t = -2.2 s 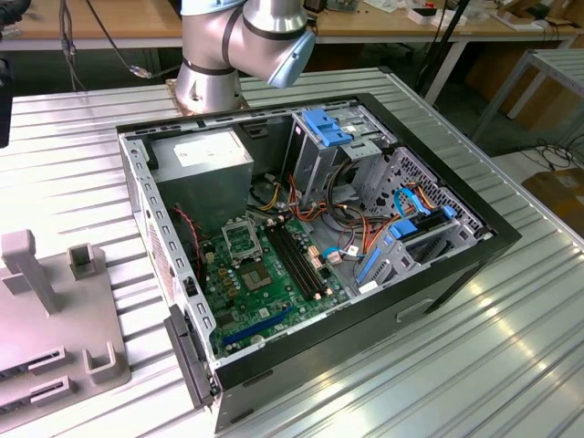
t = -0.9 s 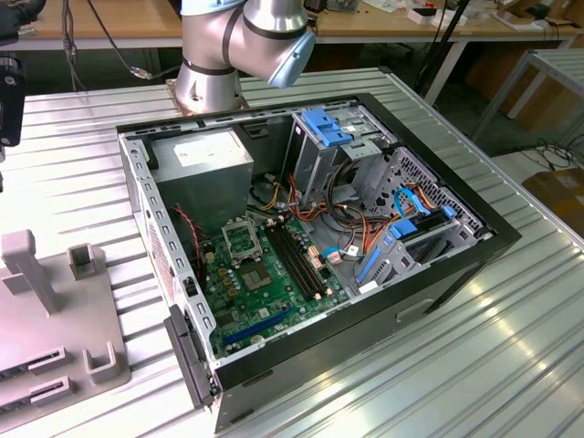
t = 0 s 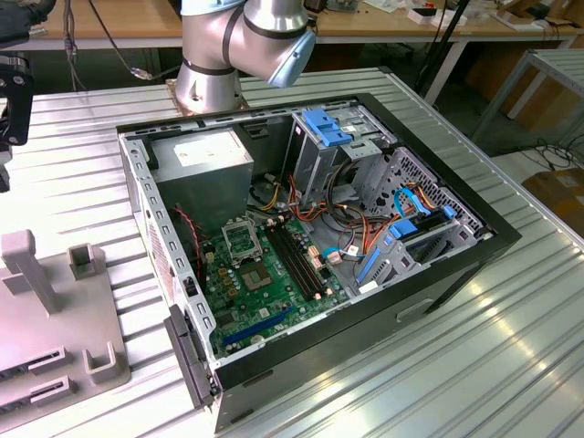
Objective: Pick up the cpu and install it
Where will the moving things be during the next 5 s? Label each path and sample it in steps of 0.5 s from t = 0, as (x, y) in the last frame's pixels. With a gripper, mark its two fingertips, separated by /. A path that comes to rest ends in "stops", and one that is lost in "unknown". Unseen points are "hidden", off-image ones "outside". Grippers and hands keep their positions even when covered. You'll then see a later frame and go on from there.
gripper: outside (3, 184)/outside (6, 183)/outside (9, 183)/outside (13, 182)/outside (18, 181)/outside (23, 181)/outside (26, 180)/outside (29, 179)/outside (32, 179)/outside (35, 178)/outside

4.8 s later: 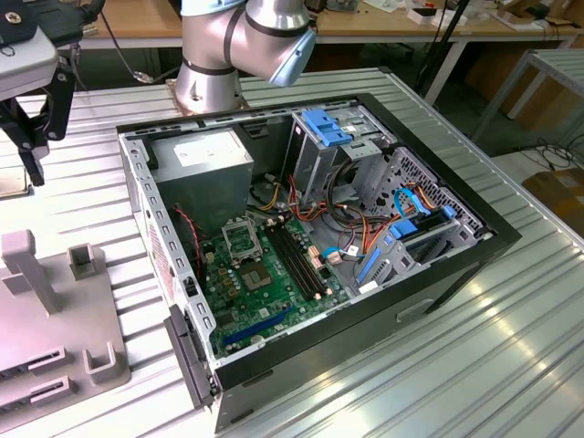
silver square CPU chip: (5, 183) (9, 182) (12, 182) (15, 181) (18, 181) (21, 180) (24, 180) (26, 180) (30, 179) stops
gripper: (34, 179)/outside (37, 178)/outside (40, 178)/outside (43, 177)/outside (46, 177)/outside (49, 176)/outside (52, 176)/outside (56, 175)/(2, 183) (57, 175)/(4, 183) stops

